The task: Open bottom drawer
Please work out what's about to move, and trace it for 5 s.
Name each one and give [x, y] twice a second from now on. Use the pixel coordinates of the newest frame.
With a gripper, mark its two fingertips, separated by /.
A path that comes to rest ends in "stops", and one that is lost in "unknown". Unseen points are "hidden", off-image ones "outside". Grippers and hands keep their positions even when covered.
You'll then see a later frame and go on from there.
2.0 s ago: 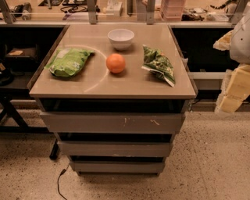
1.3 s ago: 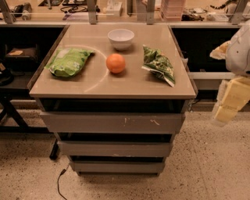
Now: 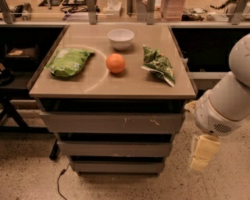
robot gripper with yellow fingers: [185, 107]/[193, 172] [174, 130]/[178, 189] [160, 155]/[155, 198] [153, 161]/[146, 198] [149, 160]/[145, 198] [144, 159]/[141, 198] [141, 158]/[136, 196] [141, 160]/[137, 198] [139, 161]/[134, 197] [138, 162]/[132, 196] [137, 163]/[130, 196]

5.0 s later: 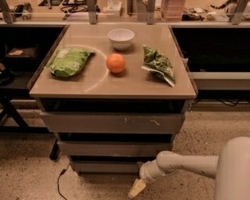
grey drawer: [117, 165] [117, 165] [117, 165] [117, 165] [117, 165] [117, 165] [117, 165] [117, 165] [116, 166] [116, 168] [116, 172]
robot gripper with yellow fingers: [137, 163]/[130, 196] [137, 163]/[130, 195] [138, 161]/[130, 193] [138, 159]/[130, 191] [139, 157]/[130, 189] [139, 158]/[130, 187] [139, 158]/[130, 186] [138, 159]/[130, 182] [137, 159]/[130, 178] [135, 164]/[132, 176] [134, 172]/[132, 182]

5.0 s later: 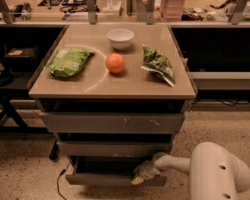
grey drawer: [116, 172] [116, 171] [116, 171] [116, 172] [117, 173] [117, 174] [117, 175] [117, 176] [116, 177] [116, 178] [116, 179]
robot gripper with yellow fingers: [134, 172]/[132, 182] [134, 170]/[131, 180] [134, 171]/[132, 181] [134, 172]/[132, 182] [134, 174]/[132, 183] [135, 175]/[132, 185] [135, 177]/[133, 187] [135, 179]/[133, 189] [136, 181]/[133, 191] [136, 184]/[134, 193] [136, 187]/[135, 195]

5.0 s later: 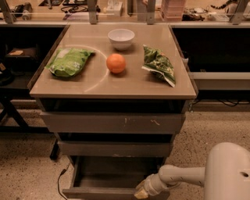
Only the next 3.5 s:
grey drawer: [116, 179] [116, 180] [116, 182] [116, 183] [116, 185] [116, 186] [116, 188] [116, 189]
robot gripper with yellow fingers: [136, 187]/[135, 195] [137, 190]/[135, 197] [138, 193]/[136, 198] [138, 196]/[137, 198] [140, 198]/[138, 198] [141, 198]/[140, 198] outside outside

